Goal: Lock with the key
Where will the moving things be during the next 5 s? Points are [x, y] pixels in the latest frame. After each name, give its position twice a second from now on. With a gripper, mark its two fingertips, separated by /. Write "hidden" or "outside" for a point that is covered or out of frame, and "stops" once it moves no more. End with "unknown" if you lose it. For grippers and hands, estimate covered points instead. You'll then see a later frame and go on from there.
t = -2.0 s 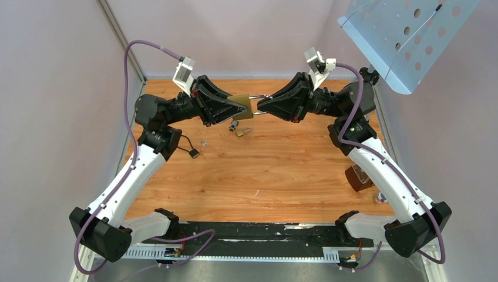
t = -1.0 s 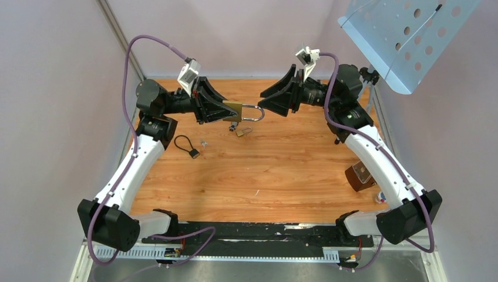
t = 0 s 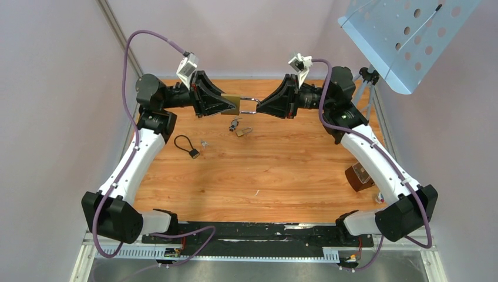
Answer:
large brass padlock: [239, 104] [237, 102] [235, 99] [235, 98] [242, 109] [247, 119] [241, 116] [236, 122] [235, 129] stops
small silver key: hidden hidden hidden hidden hidden [252, 134] [243, 134] [236, 139] [234, 146] stops
robot's left gripper: [236, 102]/[236, 105] [235, 98]/[235, 101] [234, 97]/[233, 100] [234, 95]/[234, 98] [239, 98]/[239, 101] [253, 121]/[252, 123] [246, 117]/[246, 120] [240, 126]/[240, 129] [239, 133]/[239, 136] stops
robot's right gripper: [257, 108]/[257, 106] [253, 104]/[253, 103] [249, 103]/[250, 102] [246, 99]/[246, 98] [244, 93]/[244, 92] [234, 101]/[234, 100] [238, 114]/[242, 104] [242, 117]/[247, 103] [236, 118]/[237, 108] [230, 118]/[230, 116] [230, 123]/[229, 119]

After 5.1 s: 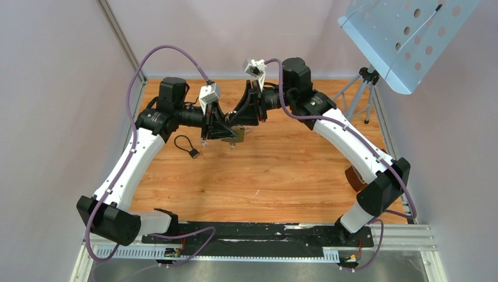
large brass padlock: [233, 129] [234, 129] [237, 118] [236, 102] [236, 96] [237, 95] [240, 103] [241, 124] [241, 126] [238, 124] [235, 121]
robot's left gripper: [238, 132]/[238, 136] [239, 129]/[238, 137] [243, 116]/[243, 129] [239, 98]/[239, 111] [239, 96]/[239, 101] [238, 97]/[238, 98] [239, 106]/[240, 108] [237, 124]/[237, 127] [237, 126]/[236, 129] [237, 123]/[236, 126] [234, 123]/[233, 125]
robot's right gripper: [229, 123]/[229, 119] [228, 119]/[228, 118] [234, 107]/[235, 106] [238, 93]/[239, 92] [241, 83]/[241, 82] [241, 83]/[241, 82] [251, 101]/[261, 86] [256, 116]/[259, 110] [253, 124]/[255, 116] [252, 124]/[252, 122] [246, 122]/[246, 120]

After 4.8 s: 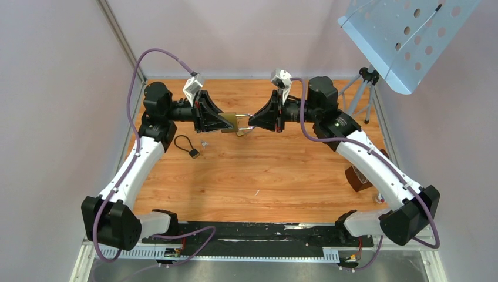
large brass padlock: [236, 122] [234, 119] [234, 112] [235, 104] [235, 97] [238, 95] [236, 93] [235, 94] [235, 97] [240, 97] [246, 95]
robot's left gripper: [234, 123]/[234, 126] [234, 120]/[234, 122] [235, 114]/[235, 117] [237, 103]/[237, 106] [238, 97]/[237, 100] [241, 97]/[241, 99] [234, 92]/[234, 94] [233, 94]/[234, 96] [229, 93]/[232, 103] [233, 104]/[232, 114] [232, 114]/[232, 114]
robot's right gripper: [247, 123]/[247, 122] [242, 118]/[243, 117] [238, 111]/[238, 110] [238, 100]/[238, 99] [237, 94]/[238, 92] [238, 112]/[249, 99] [242, 94]/[247, 86] [236, 87]/[236, 86] [239, 89]/[239, 88] [244, 89]/[244, 88] [245, 91]/[245, 90]

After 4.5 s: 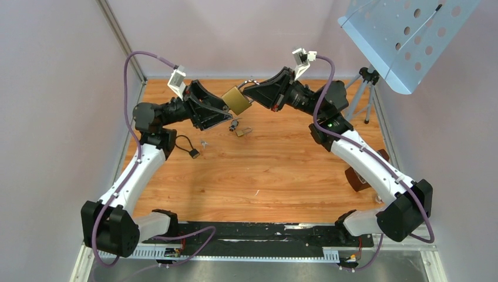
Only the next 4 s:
large brass padlock: [240, 97] [246, 94] [253, 91] [275, 114] [286, 134] [276, 145] [272, 151] stops
small silver key: [226, 109] [227, 112] [229, 114] [245, 133] [258, 149] [263, 161] [266, 167] stops
robot's left gripper: [233, 105]/[232, 114] [232, 114]/[232, 114] [229, 120]/[229, 120] [246, 131]/[246, 131] [259, 159]/[259, 159] [266, 169]/[266, 169] [260, 163]/[270, 172] [236, 143]/[254, 152] [181, 128]/[206, 131]
robot's right gripper: [244, 89]/[244, 89] [245, 91]/[245, 91] [257, 85]/[258, 85] [278, 94]/[278, 94] [282, 130]/[283, 131] [273, 139]/[273, 139] [272, 145]/[277, 148] [285, 139]/[301, 149] [331, 120]/[347, 136]

